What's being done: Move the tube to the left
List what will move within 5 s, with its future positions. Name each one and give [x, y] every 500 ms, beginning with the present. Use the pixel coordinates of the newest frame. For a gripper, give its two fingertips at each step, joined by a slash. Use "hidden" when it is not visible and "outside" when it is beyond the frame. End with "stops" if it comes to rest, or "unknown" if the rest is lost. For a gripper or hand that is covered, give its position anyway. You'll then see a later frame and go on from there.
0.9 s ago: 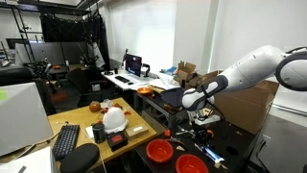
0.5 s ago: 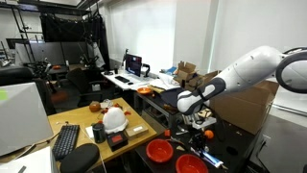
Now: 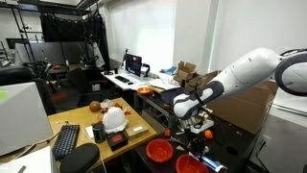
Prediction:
blue and white toothpaste tube: [206, 161] [205, 163] [204, 165] [203, 168] [201, 170] [200, 171] hidden hidden hidden hidden hidden
gripper: [203, 160]/[202, 161] [203, 162]/[201, 163] [201, 164]/[200, 166] [200, 167]/[199, 169] [197, 170]/[197, 171] outside outside outside outside outside outside

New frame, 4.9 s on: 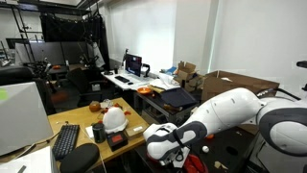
gripper: outside outside [188, 166]/outside [186, 149]/[173, 151] [194, 152]/[180, 153] [207, 158]/[192, 159] [223, 164]/[207, 166] [233, 159]/[216, 160] [234, 145]/[217, 146] [237, 139]/[219, 141] [238, 137]/[220, 139]

